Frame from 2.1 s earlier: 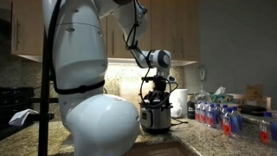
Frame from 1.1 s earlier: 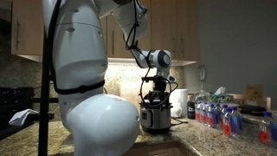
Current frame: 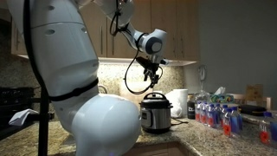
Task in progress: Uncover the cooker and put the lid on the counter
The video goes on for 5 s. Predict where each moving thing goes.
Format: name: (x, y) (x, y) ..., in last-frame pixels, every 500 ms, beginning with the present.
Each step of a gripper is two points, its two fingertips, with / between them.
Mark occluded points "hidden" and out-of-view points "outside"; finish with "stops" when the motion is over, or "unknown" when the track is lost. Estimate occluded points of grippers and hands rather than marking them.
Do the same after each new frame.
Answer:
gripper: (151, 88)/(146, 82) (148, 83)/(144, 75) (145, 83)/(141, 75) (147, 83)/(146, 74) (155, 86)/(154, 78) (148, 81)/(147, 73) (148, 81)/(147, 73) (149, 81)/(148, 73) (149, 82)/(150, 73) (150, 82)/(152, 74) (151, 85)/(154, 76)

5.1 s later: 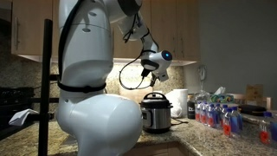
gripper: (151, 85)/(154, 77) (151, 86)/(155, 78) (151, 86)/(156, 78) (153, 87)/(157, 79) (154, 89)/(159, 81) (154, 89)/(160, 81) (155, 89)/(161, 81) (156, 84)/(162, 76) (153, 85)/(160, 79) (150, 83)/(157, 78) (149, 80)/(156, 76)

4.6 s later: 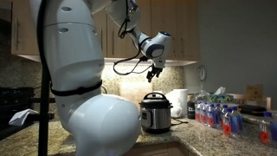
gripper: (149, 82)/(157, 78) (149, 80)/(156, 76) (149, 80)/(156, 76) (149, 81)/(157, 77) (148, 82)/(156, 78) (148, 82)/(156, 78) (145, 83)/(153, 80) (151, 83)/(158, 79) (152, 85)/(159, 81) (152, 85)/(159, 81) (157, 85)/(163, 80)

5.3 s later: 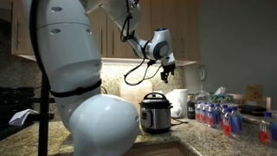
gripper: (167, 83)/(173, 75) (166, 91)/(172, 83) (161, 92)/(165, 84) (159, 92)/(162, 83) (160, 92)/(163, 83) (153, 90)/(155, 82) (150, 94)/(152, 87) (153, 95)/(156, 88) (154, 97)/(155, 93) (155, 95)/(156, 94) (155, 91)/(155, 91)

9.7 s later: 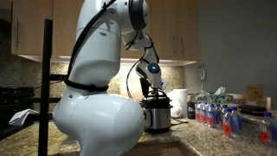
black cooker lid: (156, 99) (156, 99) (156, 99) (156, 99) (156, 99) (156, 99) (155, 98) (150, 94) (155, 91) (163, 86) (170, 81)
gripper: (155, 92)/(155, 91) (155, 92)/(155, 91) (155, 92)/(155, 91) (155, 92)/(155, 91) (155, 92)/(155, 91) (155, 92)/(155, 91) (154, 91)/(154, 91) (147, 89)/(146, 88) (149, 88)/(149, 87) (159, 78)/(158, 78) (168, 74)/(168, 73)

